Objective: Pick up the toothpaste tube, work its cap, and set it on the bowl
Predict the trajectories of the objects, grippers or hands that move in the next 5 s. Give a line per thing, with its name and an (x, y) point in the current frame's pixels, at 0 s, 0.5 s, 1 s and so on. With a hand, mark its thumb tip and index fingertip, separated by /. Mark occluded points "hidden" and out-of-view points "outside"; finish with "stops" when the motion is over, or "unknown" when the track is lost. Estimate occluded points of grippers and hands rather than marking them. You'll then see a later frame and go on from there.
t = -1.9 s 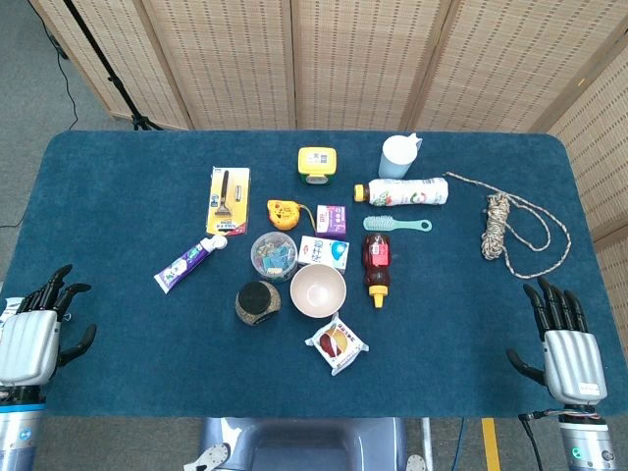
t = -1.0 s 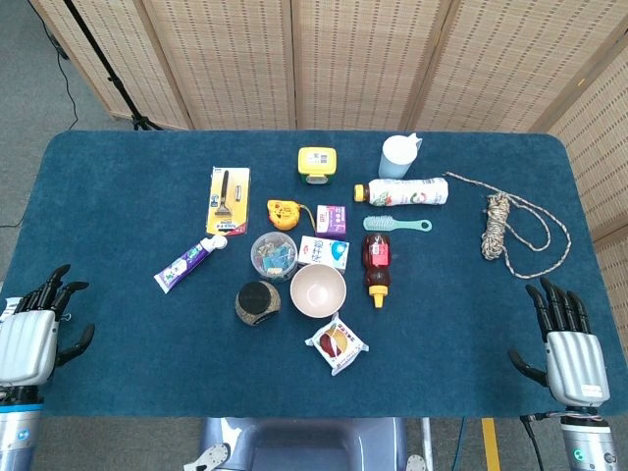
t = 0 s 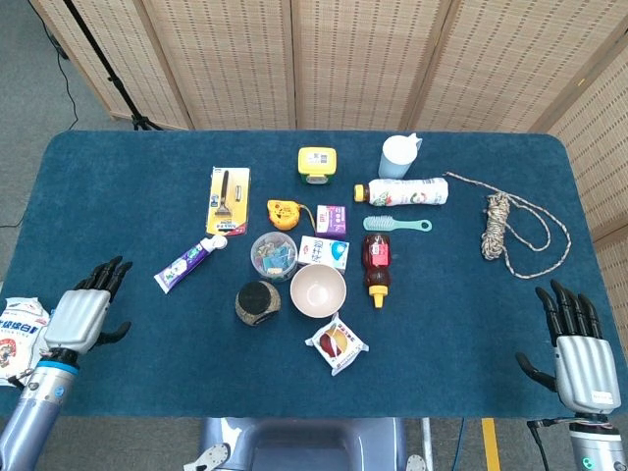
purple toothpaste tube: (189, 263) (189, 263) (189, 263) (189, 263) (195, 266) (201, 280) (201, 280) (201, 280) (201, 280) (202, 290) (200, 293)
left robot hand: (129, 323)/(132, 263) (160, 305)/(167, 249) (175, 294)/(180, 243) (194, 284)/(199, 238) (219, 283)/(228, 239) (217, 302)/(232, 260) (200, 297)/(214, 254) (205, 292)/(216, 261) (205, 291)/(214, 264) (207, 302)/(218, 275) (203, 305)/(215, 277)
right robot hand: (518, 353)/(538, 288) (523, 355)/(545, 289) (527, 356)/(549, 291) (529, 357)/(552, 292) (530, 358)/(553, 293) (530, 358)/(553, 293) (526, 356)/(548, 290) (531, 358)/(554, 293) (534, 359)/(559, 294) stops

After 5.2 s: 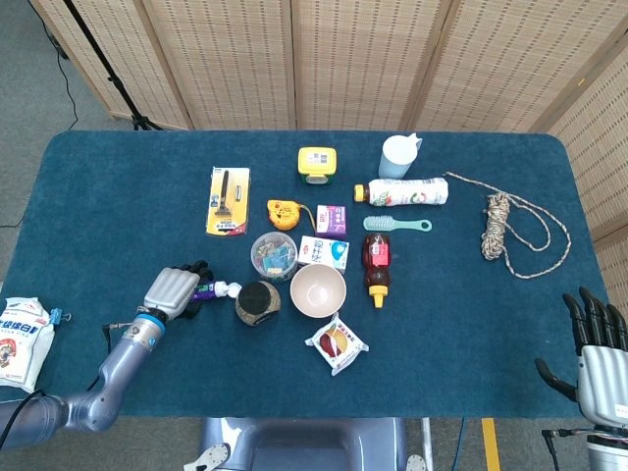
purple toothpaste tube: (198, 292) (199, 293) (197, 290) (193, 289) (182, 284) (167, 277) (201, 284) (237, 288) (265, 290) (287, 294) (305, 298)
left robot hand: (201, 304)/(213, 276) (208, 305)/(221, 279) (206, 301)/(219, 278) (204, 299)/(216, 278) (193, 294)/(206, 274) (178, 286)/(194, 265) (211, 292)/(231, 271) (245, 298)/(267, 277) (273, 300)/(294, 282) (293, 304)/(314, 285) (311, 306)/(331, 287)
right robot hand: (538, 359)/(565, 294) (539, 359)/(568, 295) (545, 361)/(576, 297) (541, 360)/(573, 295) (525, 353)/(553, 287) (501, 343)/(524, 276) (461, 338)/(474, 267) (415, 336)/(419, 264) (389, 333)/(390, 263) (378, 330)/(379, 261) (367, 329)/(368, 260)

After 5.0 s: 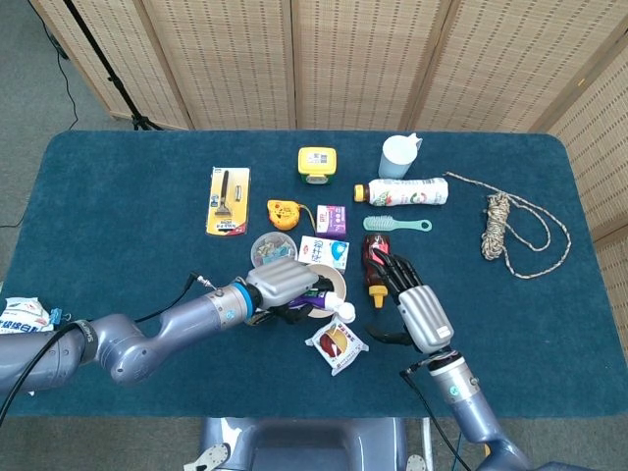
purple toothpaste tube: (306, 298) (313, 299) (314, 299) (311, 302) (308, 303) (300, 296) (274, 282) (278, 276) (285, 272) (296, 276) (314, 279)
left robot hand: (312, 306)/(333, 287) (320, 308)/(339, 288) (321, 308)/(341, 289) (317, 311)/(338, 293) (314, 312)/(334, 296) (306, 305)/(326, 289) (282, 289)/(300, 270) (286, 284)/(304, 265) (292, 280)/(311, 261) (303, 283)/(321, 263) (321, 286)/(339, 266)
right robot hand: (366, 329)/(367, 260) (357, 328)/(359, 256) (351, 328)/(351, 255) (349, 327)/(349, 254) (346, 322)/(346, 252) (354, 320)/(355, 251) (370, 318)/(378, 246) (370, 311)/(387, 236) (398, 284)/(396, 240) (401, 273)/(394, 241) (402, 266)/(391, 240)

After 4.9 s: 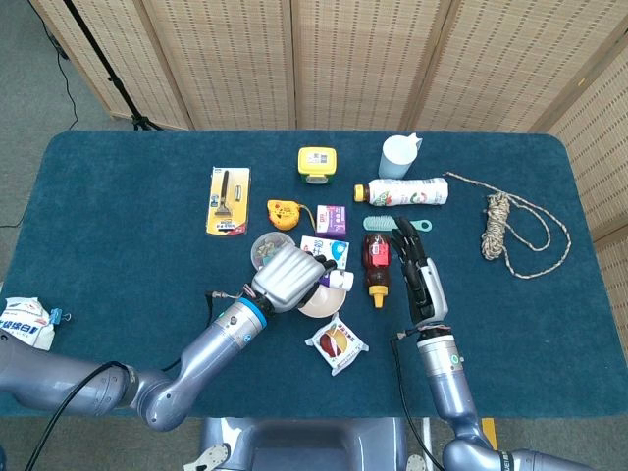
purple toothpaste tube: (311, 278) (327, 283) (332, 283) (331, 283) (332, 281) (332, 279) (332, 280) stops
left robot hand: (318, 286)/(336, 265) (334, 289)/(351, 270) (339, 289)/(357, 270) (339, 289)/(357, 269) (340, 288)/(358, 267) (340, 287)/(358, 266) (341, 287)/(359, 266) stops
right robot hand: (402, 266)/(391, 240) (402, 265)/(391, 240) (396, 263)/(383, 239) (384, 261)/(372, 237) (374, 258)/(366, 234) (369, 257)/(364, 233) (366, 257)/(362, 232) (363, 257)/(360, 232) stops

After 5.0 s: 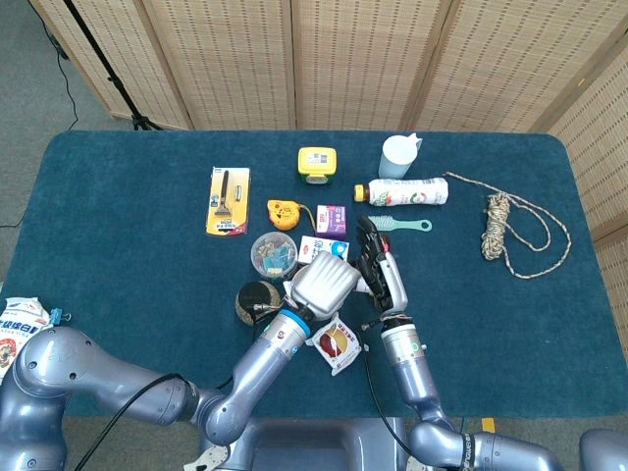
purple toothpaste tube: (332, 285) (335, 287) (333, 287) (326, 285) (300, 277) (284, 275) (291, 271) (267, 256) (263, 254) (263, 255) (279, 273)
left robot hand: (341, 291)/(360, 270) (343, 293)/(361, 272) (341, 293)/(359, 272) (335, 292)/(354, 270) (311, 284)/(335, 262) (295, 282)/(319, 261) (302, 278)/(324, 257) (280, 265)/(298, 241) (276, 264)/(296, 234) (275, 263)/(297, 221) (283, 264)/(295, 218)
right robot hand: (359, 258)/(357, 233) (356, 259)/(355, 233) (352, 260)/(352, 233) (352, 260)/(353, 232) (362, 259)/(366, 228) (373, 261)/(377, 228) (381, 259)/(387, 228) (382, 256)/(388, 227) (386, 254)/(392, 225) (390, 251)/(396, 222) (397, 248)/(404, 219)

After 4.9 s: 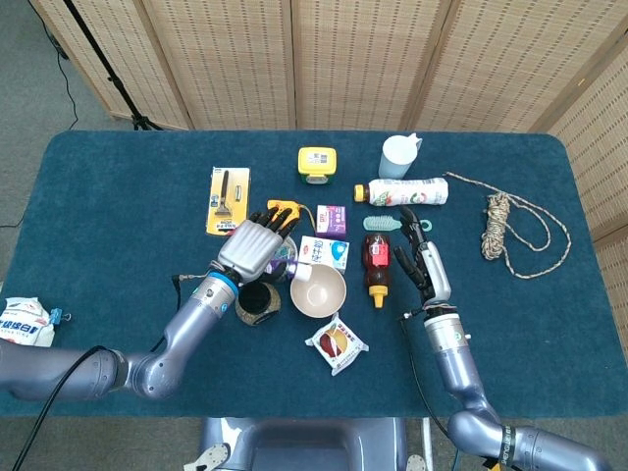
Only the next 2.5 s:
purple toothpaste tube: (276, 268) (290, 294) stops
beige bowl: (318, 290) (312, 306) stops
left robot hand: (284, 265)/(297, 220) (282, 260)/(286, 209) (218, 259)/(223, 205) (150, 272)/(153, 227) (90, 297)/(90, 261) (64, 314)/(62, 278)
right robot hand: (395, 248)/(402, 220) (403, 247)/(411, 216) (398, 264)/(422, 207) (420, 279)/(446, 211) (463, 297)/(481, 230) (492, 313)/(507, 247)

